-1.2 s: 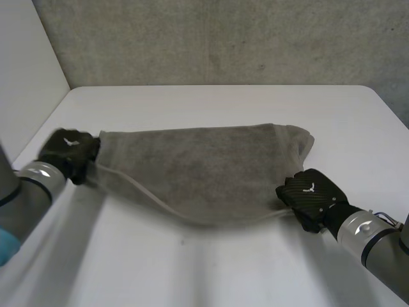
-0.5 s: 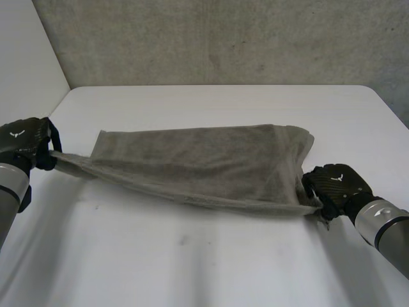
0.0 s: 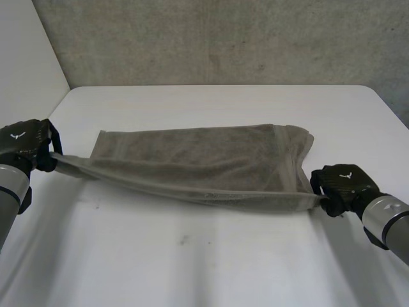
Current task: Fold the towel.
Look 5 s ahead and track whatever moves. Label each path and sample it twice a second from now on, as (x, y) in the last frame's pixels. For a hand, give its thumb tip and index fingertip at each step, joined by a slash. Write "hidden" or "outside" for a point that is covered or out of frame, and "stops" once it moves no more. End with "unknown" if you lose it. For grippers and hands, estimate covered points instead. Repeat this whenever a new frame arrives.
gray towel: (201, 166) (213, 174) (227, 185) (225, 164) (224, 170) (222, 169) (246, 173) (263, 180) (229, 184) (221, 189) (208, 190)
left hand: (55, 162)/(61, 154) (70, 166)/(77, 156) (88, 170)/(96, 157) (105, 143)/(108, 130) (110, 145)/(114, 95) (111, 170)/(116, 114) (111, 184)/(116, 124) (108, 183)/(113, 121) (115, 182)/(121, 119) (133, 182)/(142, 116) (139, 161)/(143, 95)
right hand: (324, 203)/(316, 193) (338, 183)/(329, 174) (348, 168)/(336, 160) (317, 131)/(309, 121) (337, 114)/(318, 65) (340, 156)/(328, 131) (342, 182)/(334, 170) outside (197, 197)/(181, 181) (265, 189)/(243, 148) (213, 200)/(195, 175)

